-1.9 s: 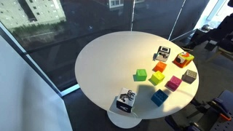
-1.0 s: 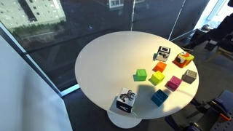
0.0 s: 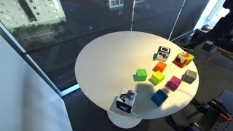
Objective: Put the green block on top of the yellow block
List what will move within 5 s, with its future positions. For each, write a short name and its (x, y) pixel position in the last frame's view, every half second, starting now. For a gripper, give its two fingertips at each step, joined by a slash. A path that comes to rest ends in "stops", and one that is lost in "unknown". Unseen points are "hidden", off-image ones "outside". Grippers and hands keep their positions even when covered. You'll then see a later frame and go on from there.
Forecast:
gripper: (216, 42)/(206, 50) (204, 40)/(196, 49) (188, 42)/(183, 52) (178, 43)/(177, 55) (175, 43)/(176, 55) (175, 44)/(175, 55) (167, 48)/(166, 60) (156, 55)/(157, 66) (148, 58)/(149, 69) (145, 60)/(146, 71) (143, 63)/(144, 73)

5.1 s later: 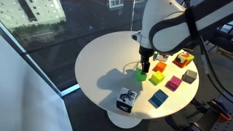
green block: (141, 75) (141, 75) (141, 75) (141, 74) (140, 70) (145, 65) (154, 64) (156, 66) (159, 68) (161, 70) (161, 71)
gripper: (142, 63)/(143, 73) (140, 65)/(141, 76) (139, 67)/(139, 77) (138, 69)/(138, 75) (138, 65)/(137, 71) (142, 59)/(141, 65) (152, 57)/(149, 63) (157, 60)/(153, 66) (160, 62)/(155, 67) (161, 63)/(156, 68) (162, 64)/(156, 69)

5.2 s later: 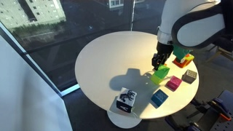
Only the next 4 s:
gripper: (162, 65)/(156, 69) (162, 65)/(157, 69) (163, 64)/(155, 70) (164, 62)/(155, 69) (170, 61)/(161, 68) (182, 55)/(173, 63) (194, 45)/(184, 53) (200, 35)/(189, 43) (199, 34)/(189, 42)

